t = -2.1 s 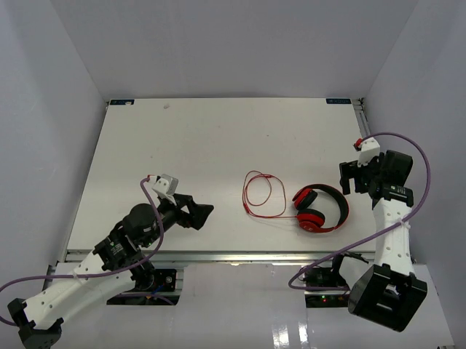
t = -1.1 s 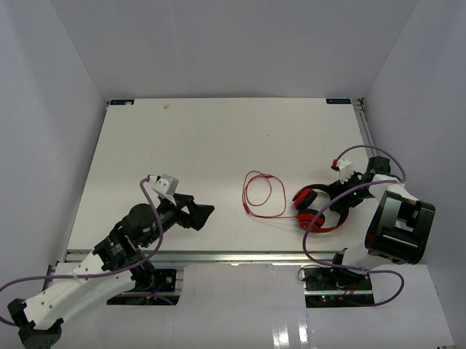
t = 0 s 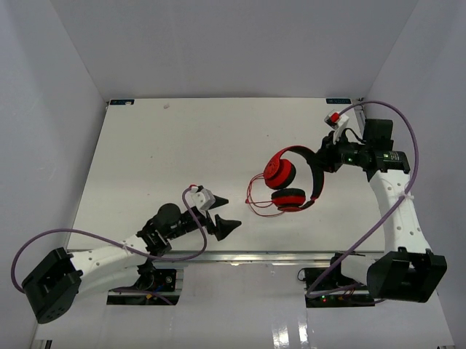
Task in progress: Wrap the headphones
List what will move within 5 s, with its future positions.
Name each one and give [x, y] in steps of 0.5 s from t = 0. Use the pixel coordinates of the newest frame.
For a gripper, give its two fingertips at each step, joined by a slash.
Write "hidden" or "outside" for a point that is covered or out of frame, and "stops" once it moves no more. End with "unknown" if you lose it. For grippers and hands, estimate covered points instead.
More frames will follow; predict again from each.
red and black headphones: [293, 179] [296, 145] [297, 135] [296, 135] [297, 136] [299, 162] [296, 178] [293, 199] [291, 210] [290, 212] [287, 213]
thin red headphone cable: [265, 196] [268, 195] [267, 193] [268, 191] [263, 191] [259, 212] [248, 211] [242, 197] [232, 182] [233, 181] [231, 176]
robot's left gripper: [230, 201]/[241, 222] [240, 187]/[253, 210] [263, 187]/[274, 207] [278, 198]/[285, 214] [262, 221]/[262, 221] [256, 195]/[256, 195] [234, 171]/[234, 171] [226, 135]/[226, 135] [211, 120]/[211, 120] [215, 114]/[215, 114] [225, 106]/[225, 106]
robot's right gripper: [308, 159]/[309, 158] [310, 119]/[311, 118] [311, 108]/[312, 107] [309, 111]/[310, 110] [318, 111]/[320, 110] [322, 142]/[323, 141] [310, 151]/[311, 149] [297, 171]/[297, 169] [292, 178]/[293, 176] [293, 183]/[293, 181] [292, 185]/[292, 183]

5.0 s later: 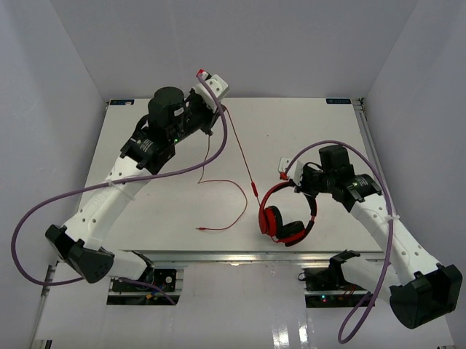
red and black headphones: [288, 213] [285, 216] [268, 196] [256, 153] [260, 145] [281, 178] [283, 218] [272, 221] [265, 217] [259, 203] [252, 174]
thin red headphone cable: [232, 176] [229, 178] [222, 190] [222, 179] [224, 185] [226, 183] [228, 182] [226, 185] [226, 194] [228, 192] [229, 183]
robot's left gripper: [223, 107]/[223, 107] [217, 117]/[217, 117] [220, 160]/[220, 160] [250, 170]/[252, 173] [251, 176]/[251, 176] [201, 135]/[201, 135] [215, 118]/[215, 118] [219, 121]/[219, 121] [228, 148]/[229, 149] [239, 142]/[239, 143] [249, 149]/[250, 149]
robot's right gripper: [292, 185]/[292, 183] [287, 185]/[287, 183] [273, 161]/[274, 159] [272, 137]/[273, 136] [279, 128]/[280, 127] [300, 156]/[301, 155] [284, 196]/[284, 195] [277, 194]/[277, 192] [266, 184]/[266, 181] [251, 176]/[251, 174] [250, 143]/[250, 142]

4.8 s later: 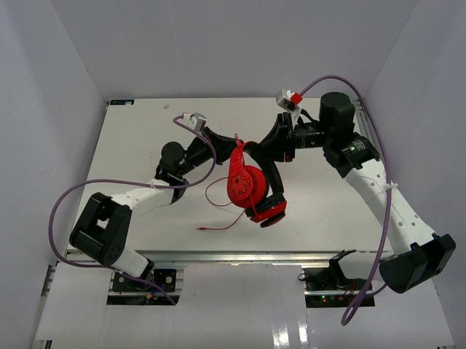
red and black headphones: [256, 184] [244, 155] [252, 136] [259, 124] [267, 119] [271, 131] [278, 154] [273, 174] [272, 185] [278, 177] [285, 154]
thin red headphone cable: [229, 186] [228, 177] [233, 169] [237, 162] [241, 159] [250, 168] [254, 181] [249, 189] [246, 192] [249, 185] [257, 173]
robot's left gripper: [243, 142]/[244, 142] [256, 156]/[256, 156] [264, 171]/[264, 171] [270, 186]/[270, 186] [271, 209]/[271, 209] [277, 217]/[277, 217] [269, 197]/[269, 197] [241, 161]/[241, 161] [234, 160]/[236, 163] [232, 167]/[235, 170] [246, 187]/[248, 188]
robot's right gripper: [250, 154]/[250, 152] [254, 131]/[255, 130] [268, 113]/[269, 112] [276, 107]/[277, 106] [285, 100]/[286, 99] [299, 116]/[301, 116] [304, 146]/[306, 145] [288, 153]/[289, 151] [284, 164]/[285, 162] [286, 159]/[286, 158] [296, 140]/[297, 140]

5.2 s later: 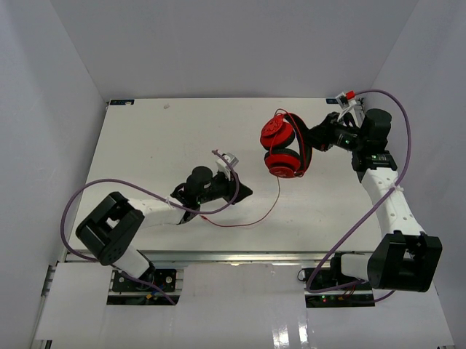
red and black headphones: [286, 145] [287, 140] [288, 137] [291, 132] [292, 139] [294, 147] [295, 161] [292, 172] [288, 177] [283, 187] [278, 197]
thin red headphone cable: [261, 168] [265, 161] [270, 161] [277, 165] [286, 172] [288, 179] [288, 187] [277, 190] [271, 188] [268, 189] [264, 193]
robot's left gripper: [250, 190]/[253, 191] [259, 198]/[268, 208] [271, 204]/[273, 205] [277, 237]/[277, 237] [285, 251]/[285, 251] [282, 248]/[282, 248] [279, 238]/[279, 238] [276, 216]/[276, 216] [274, 186]/[274, 186] [266, 167]/[266, 167] [250, 168]/[250, 168]
robot's right gripper: [298, 134]/[298, 134] [299, 128]/[300, 127] [299, 128]/[300, 128] [309, 126]/[310, 126] [318, 138]/[319, 138] [320, 143]/[321, 143] [321, 155]/[322, 155] [318, 161]/[319, 161] [310, 163]/[311, 162] [299, 175]/[300, 174] [291, 175]/[292, 174]

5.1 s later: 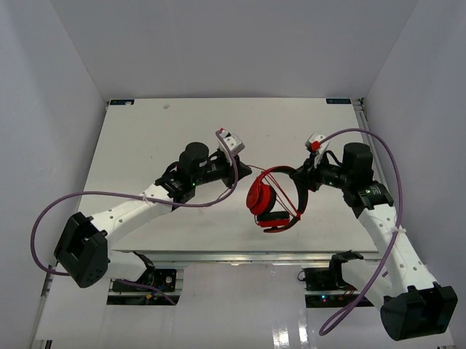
red and black headphones: [277, 199] [274, 191] [272, 183] [272, 177] [272, 174] [273, 175] [273, 176] [273, 177] [274, 177] [271, 173] [269, 169]
thin red headphone cable: [264, 194] [264, 187] [269, 179] [271, 172] [272, 169] [271, 168] [271, 169] [275, 170] [274, 171] [270, 174] [265, 177]
robot's left gripper: [251, 170]/[251, 170] [256, 181]/[257, 182] [265, 197]/[266, 198] [268, 197]/[271, 202] [254, 210]/[259, 221] [242, 186]/[259, 199] [236, 177]/[253, 190] [246, 185]/[261, 202] [260, 177]/[260, 177] [275, 198]/[275, 198] [273, 215]/[273, 215]
robot's right gripper: [290, 174]/[291, 173] [284, 171]/[285, 170] [283, 160]/[284, 159] [283, 155]/[284, 154] [283, 154]/[284, 153] [282, 155]/[283, 154] [282, 155]/[283, 154] [283, 155]/[283, 154] [283, 155]/[283, 155] [287, 146]/[288, 145] [292, 162]/[293, 162]

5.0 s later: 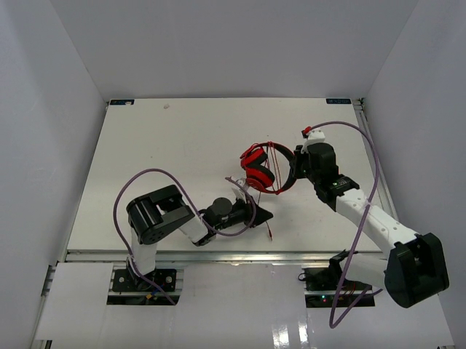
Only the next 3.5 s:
robot's left gripper: [273, 215]/[273, 215] [269, 216]/[269, 216] [280, 204]/[281, 204] [281, 210]/[286, 210] [262, 224]/[274, 227] [229, 205]/[246, 215] [209, 202]/[227, 216] [194, 193]/[214, 209]
robot's right gripper: [291, 162]/[293, 162] [294, 164]/[296, 164] [287, 164]/[289, 164] [290, 168]/[292, 168] [278, 169]/[297, 167] [285, 167]/[305, 158] [297, 175]/[319, 167] [300, 176]/[323, 168]

